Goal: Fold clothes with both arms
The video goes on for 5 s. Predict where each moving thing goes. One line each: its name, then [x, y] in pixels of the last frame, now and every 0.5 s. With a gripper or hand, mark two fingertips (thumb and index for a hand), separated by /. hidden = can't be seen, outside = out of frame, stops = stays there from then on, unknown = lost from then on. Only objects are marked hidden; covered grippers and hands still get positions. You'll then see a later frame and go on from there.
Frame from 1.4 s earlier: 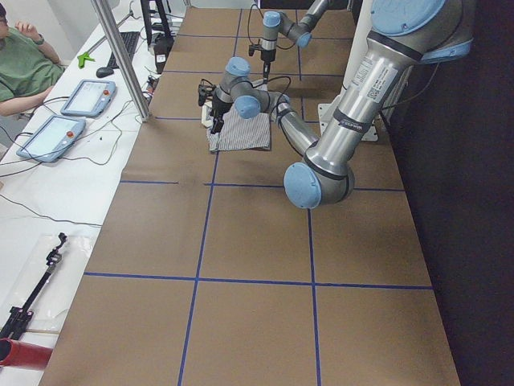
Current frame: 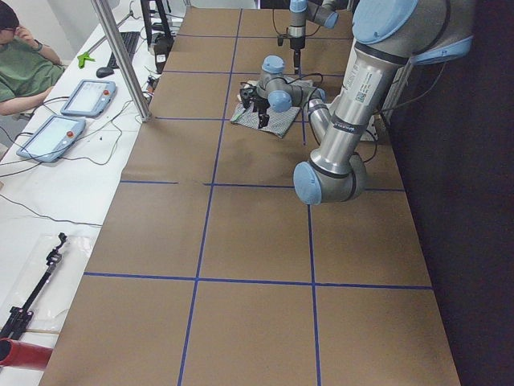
striped shirt: [270, 107] [269, 106] [268, 105] [267, 105] [267, 105] [266, 105] [260, 107] [253, 112] [246, 117] [240, 121] [241, 121]
human hand with wristwatch: [16, 34]/[18, 28] [16, 34]/[18, 28] [16, 34]/[18, 28] [16, 34]/[18, 28] [16, 33]/[18, 28] [15, 33]/[16, 28] [15, 31]/[13, 26] [22, 23]/[21, 18] [30, 15]/[29, 10] [37, 9]/[36, 3] [38, 9]/[37, 3]
robot's left gripper: [260, 128]/[255, 113] [279, 134]/[270, 121] [279, 139]/[270, 127] [281, 138]/[273, 128] [280, 136]/[277, 132] [279, 133]/[279, 133] [260, 133]/[260, 133] [222, 137]/[222, 137] [197, 131]/[197, 131] [187, 128]/[188, 124] [195, 136]/[198, 122]
robot's right gripper: [296, 75]/[297, 69] [280, 69]/[282, 64] [279, 68]/[280, 64] [278, 68]/[280, 64] [278, 68]/[280, 64] [278, 68]/[280, 64] [278, 68]/[280, 64] [276, 69]/[278, 65] [274, 70]/[276, 66] [271, 70]/[273, 66] [262, 78]/[263, 71]

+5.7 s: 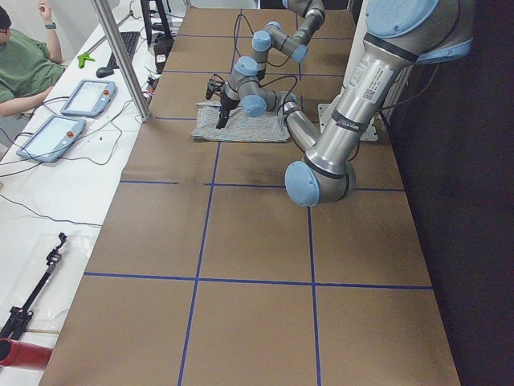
human hand with wristwatch: [40, 10]/[39, 3] [32, 17]/[32, 10] [23, 23]/[24, 17] [15, 30]/[16, 24] [14, 31]/[15, 26] [14, 32]/[13, 27] [16, 33]/[14, 28] [26, 32]/[24, 27] [31, 32]/[31, 27] [31, 32]/[33, 26] [31, 31]/[34, 24]
robot's left gripper: [218, 128]/[221, 113] [226, 128]/[229, 112] [226, 128]/[229, 112] [227, 128]/[230, 112] [227, 128]/[230, 112] [230, 126]/[232, 110] stops
robot's right gripper: [255, 100]/[255, 88] [265, 107]/[264, 94] [268, 108]/[267, 95] [268, 106]/[266, 92] [266, 101]/[264, 87] [265, 92]/[263, 78] [259, 98]/[257, 84] [257, 103]/[254, 89] [259, 101]/[256, 87] stops

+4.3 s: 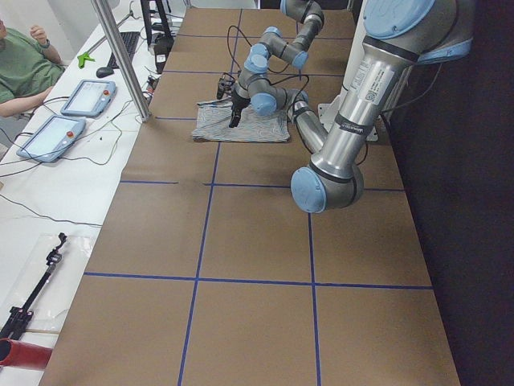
human hand with wristwatch: [31, 33]/[32, 27] [31, 31]/[33, 25] [31, 30]/[34, 23] [31, 28]/[35, 21] [39, 23]/[43, 16] [46, 17]/[51, 11] [51, 23]/[55, 19] [52, 41]/[57, 39] [54, 59]/[59, 59] outside outside
robot's left gripper: [231, 127]/[233, 111] [231, 126]/[233, 110] [230, 125]/[233, 109] [231, 125]/[233, 109] [232, 124]/[234, 108] [227, 130]/[231, 114] [225, 135]/[229, 119] [225, 136]/[229, 120] [227, 136]/[230, 120] [258, 138]/[252, 122] [285, 140]/[276, 128]
robot's right gripper: [261, 102]/[258, 87] [263, 103]/[260, 89] [262, 101]/[259, 87] [261, 90]/[258, 75] [252, 88]/[250, 74] [234, 105]/[232, 92] [227, 107]/[225, 93] [220, 97]/[218, 83] [217, 83]/[215, 70] [226, 79]/[226, 68] [232, 75]/[233, 66]

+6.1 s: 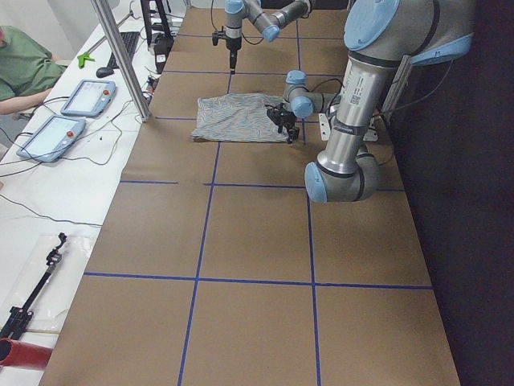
human hand with wristwatch: outside outside outside outside outside outside outside outside [40, 10]/[42, 2] [22, 16]/[22, 11] [12, 20]/[11, 16]
robot's left gripper: [289, 143]/[280, 133] [287, 142]/[281, 135] [284, 137]/[283, 137] [284, 131]/[284, 130] stops
robot's right gripper: [233, 75]/[234, 66] [233, 74]/[234, 66] [234, 74]/[235, 66] [248, 82]/[252, 74] [269, 100]/[277, 92] [275, 108]/[286, 102] [276, 112]/[287, 105] [280, 113]/[291, 106] [280, 113]/[289, 107] [281, 112]/[287, 108] [283, 110]/[284, 110]

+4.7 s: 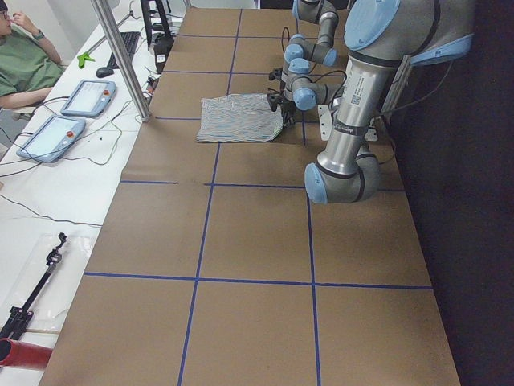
striped shirt: [242, 118] [242, 118] [249, 120] [253, 121] [246, 122] [243, 122] [239, 123] stops
human hand with wristwatch: [13, 19]/[11, 15] [12, 21]/[11, 17] [21, 20]/[20, 14] [28, 20]/[29, 12] [29, 21]/[30, 13] [24, 22]/[24, 16] [18, 24]/[18, 18] [14, 25]/[13, 20] stops
robot's left gripper: [284, 128]/[284, 128] [285, 127]/[285, 126] [299, 123]/[298, 122] [300, 120]/[300, 120] [276, 114]/[276, 114] [259, 119]/[259, 118] [235, 123]/[234, 122] [207, 138]/[203, 125] [203, 141]/[199, 124] [197, 149]/[195, 131] [197, 150]/[196, 131]
robot's right gripper: [283, 111]/[285, 109] [283, 109]/[284, 109] [290, 107]/[291, 107] [291, 107]/[292, 107] [268, 100]/[269, 100] [247, 105]/[248, 104] [226, 109]/[228, 109] [202, 103]/[211, 98] [208, 107]/[215, 98] [225, 116]/[226, 103] [222, 110]/[220, 95]

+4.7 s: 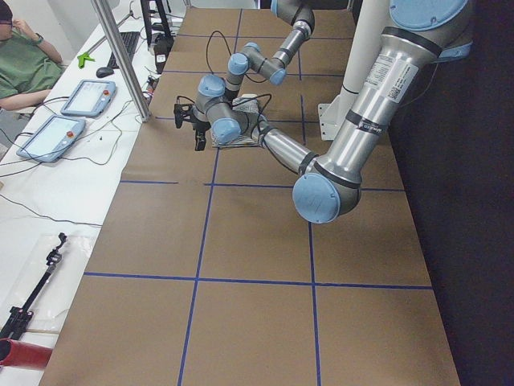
human hand with wristwatch: [14, 26]/[13, 22] [14, 26]/[12, 22] [14, 27]/[12, 23] [14, 27]/[12, 23] [14, 27]/[13, 23] [14, 27]/[13, 23] [14, 27]/[13, 23] [14, 27]/[13, 23] [16, 27]/[15, 22] [21, 27]/[21, 21] [30, 25]/[33, 18]
robot's left gripper: [197, 150]/[196, 131] [197, 150]/[196, 131] [194, 151]/[193, 132] [177, 189]/[182, 168] [180, 250]/[192, 225] [196, 275]/[207, 247] [203, 283]/[213, 255] [212, 274]/[219, 248] [217, 274]/[224, 247] stops
robot's right gripper: [226, 116]/[226, 102] [218, 102]/[215, 88] [207, 75]/[204, 62] [212, 33]/[209, 24] [234, 14]/[233, 8] [241, 11]/[240, 5] [244, 12]/[243, 6] [244, 12]/[245, 7] [242, 10]/[243, 5] stops

